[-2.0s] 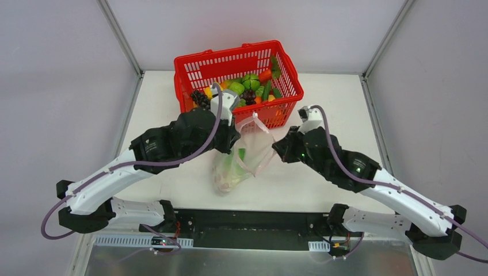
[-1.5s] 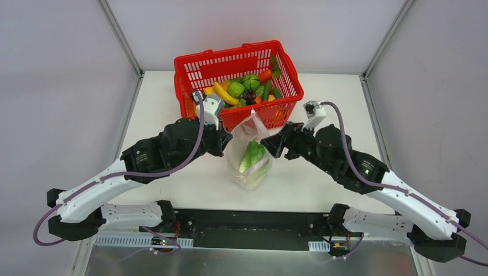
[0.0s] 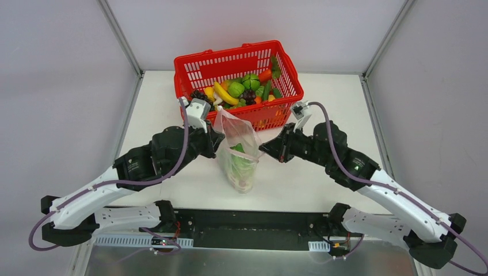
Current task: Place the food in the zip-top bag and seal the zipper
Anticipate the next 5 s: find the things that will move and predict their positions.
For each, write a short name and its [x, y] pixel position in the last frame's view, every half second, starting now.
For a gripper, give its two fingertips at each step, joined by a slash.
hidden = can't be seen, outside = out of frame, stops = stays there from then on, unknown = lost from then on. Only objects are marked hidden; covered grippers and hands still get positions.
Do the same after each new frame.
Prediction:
clear zip-top bag: [238, 150] [237, 151] [237, 152] [238, 152] [239, 153] [242, 153] [269, 145] [281, 144] [283, 139] [300, 141] [306, 143]
green and white lettuce: [241, 166] [235, 165] [236, 165] [237, 164] [239, 164] [240, 165] [270, 155] [285, 159] [283, 152] [300, 152] [304, 154]
red plastic basket: [238, 89] [238, 89] [238, 89] [238, 89] [238, 89] [238, 89] [238, 89] [238, 89] [235, 94] [223, 111] [209, 123]
single yellow banana: [225, 95] [225, 95] [225, 95] [225, 95] [225, 95] [225, 95] [225, 95] [225, 95] [222, 100] [210, 116] [198, 128]
yellow banana bunch: hidden hidden hidden hidden hidden hidden hidden [208, 112] [205, 120] [198, 135] hidden
small green striped melon: [251, 82] [251, 82] [251, 82] [251, 82] [251, 82] [251, 82] [251, 82] [251, 82] [248, 86] [236, 99] [225, 110]
robot's left gripper: [224, 133]/[224, 133] [228, 134]/[228, 134] [229, 133]/[229, 133] [234, 137]/[234, 137] [234, 136]/[234, 136] [229, 135]/[229, 135] [214, 115]/[235, 121] [209, 92]/[231, 96] [207, 108]/[227, 109] [190, 135]/[210, 132] [173, 151]/[195, 146]
robot's right gripper: [260, 147]/[260, 147] [262, 154]/[262, 154] [257, 156]/[269, 148] [246, 143]/[259, 139] [250, 138]/[262, 135] [250, 143]/[250, 143] [284, 129]/[284, 129] [294, 120]/[294, 120] [300, 116]/[300, 116] [314, 112]/[314, 112] [324, 111]/[324, 111]

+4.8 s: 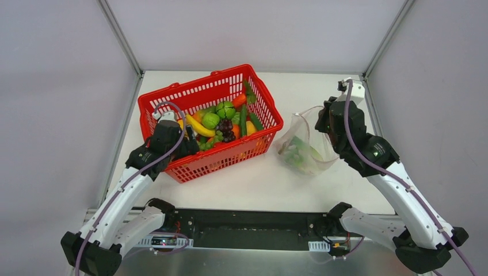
single yellow banana: [198, 127] [198, 129] [197, 130] [197, 131] [197, 130] [198, 131] [199, 131] [201, 126] [225, 126] [259, 126] [281, 128]
robot's left gripper: [176, 151]/[197, 146] [180, 120]/[203, 118] [199, 124]/[217, 123] [203, 122]/[207, 121] [185, 125]/[204, 122] [188, 128]/[197, 125] [183, 118]/[188, 116] [174, 112]/[180, 110] [214, 104]/[219, 104] [260, 103]/[266, 107] [286, 102]/[290, 108]
robot's right gripper: [322, 111]/[322, 111] [316, 116]/[316, 116] [305, 120]/[305, 120] [302, 122]/[303, 122] [300, 123]/[301, 124] [298, 125]/[299, 125] [298, 125]/[299, 125] [297, 125]/[298, 125] stops

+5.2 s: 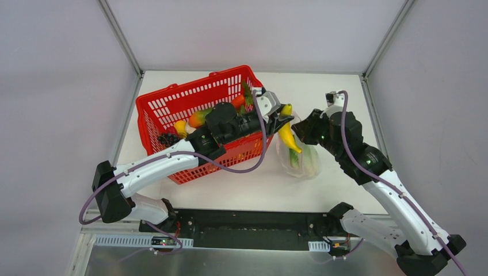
single yellow banana: [287, 132] [286, 148] [289, 152] stops
robot's left gripper: [290, 108]/[294, 115] [290, 112]/[298, 127] [270, 103]/[287, 125] [186, 113]/[212, 110] [170, 134]/[193, 123] [164, 154]/[181, 137] [174, 162]/[186, 144] [176, 163]/[182, 150] [175, 160]/[178, 153] [173, 158]/[176, 151] [168, 143]/[171, 138]

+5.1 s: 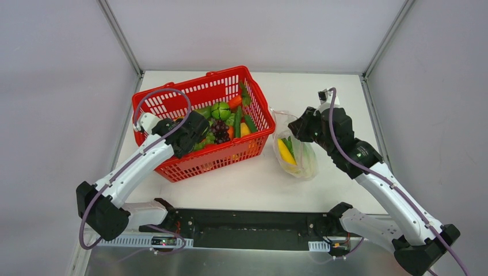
yellow banana bunch: hidden [180, 119] [202, 122] [230, 126] [258, 130] [275, 129] [289, 129] [294, 134] [290, 138] [290, 143] [292, 147]
robot's left gripper: [167, 142]/[170, 136] [158, 126]/[162, 122] [176, 112]/[182, 110] [205, 107]/[211, 108] [243, 117]/[246, 121] [261, 112]/[264, 118] [276, 115]/[278, 122] [278, 118]/[280, 125] [275, 122]/[276, 128] [279, 129]/[280, 135] [276, 116]/[283, 138]
robot's right gripper: [290, 124]/[292, 124] [290, 124]/[292, 124] [290, 124]/[291, 124] [289, 124]/[291, 125] [288, 124]/[290, 124] [290, 124]/[292, 124] [295, 123]/[297, 124] [303, 125]/[305, 125] stops

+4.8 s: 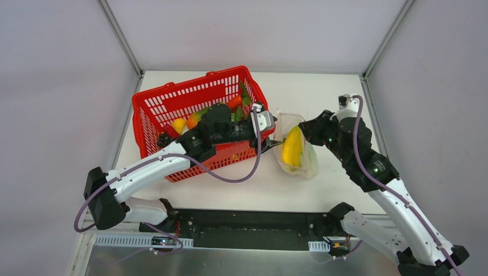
orange-red mango: hidden hidden [207, 145] [207, 145] [208, 146] hidden hidden hidden [208, 139] [232, 122] [279, 125]
robot's left gripper: [278, 120]/[283, 141] [262, 108]/[274, 130] [215, 99]/[238, 108] [210, 125]/[230, 128] [208, 144]/[226, 152] [207, 150]/[223, 158] [213, 157]/[219, 160] [211, 148]/[215, 151] [205, 134]/[211, 138] [231, 116]/[236, 120] [283, 118]/[284, 126]

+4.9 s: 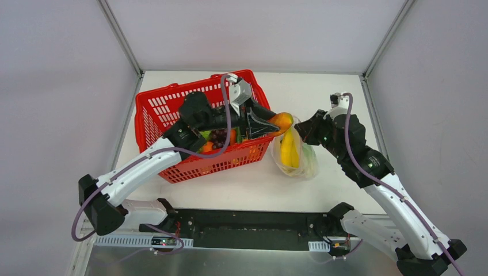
orange-red mango: [278, 124] [295, 135] [299, 152] [304, 159] stops
small green striped melon: hidden hidden hidden hidden hidden [223, 115] [223, 115] [220, 103] [236, 104] [258, 115] [270, 130]
robot's left gripper: [278, 118]/[280, 126] [296, 128]/[296, 135] [289, 135]/[291, 150] [274, 124]/[280, 146] [223, 104]/[244, 114] [211, 116]/[232, 119] [215, 113]/[232, 114] [213, 112]/[228, 113] [222, 100]/[236, 102] [259, 111]/[267, 121] [283, 125]/[288, 139]
robot's right gripper: [296, 125]/[297, 125] [301, 123]/[301, 123] [305, 121]/[305, 121] [305, 122]/[306, 122] [304, 122]/[305, 122] [303, 122]/[304, 122] stops

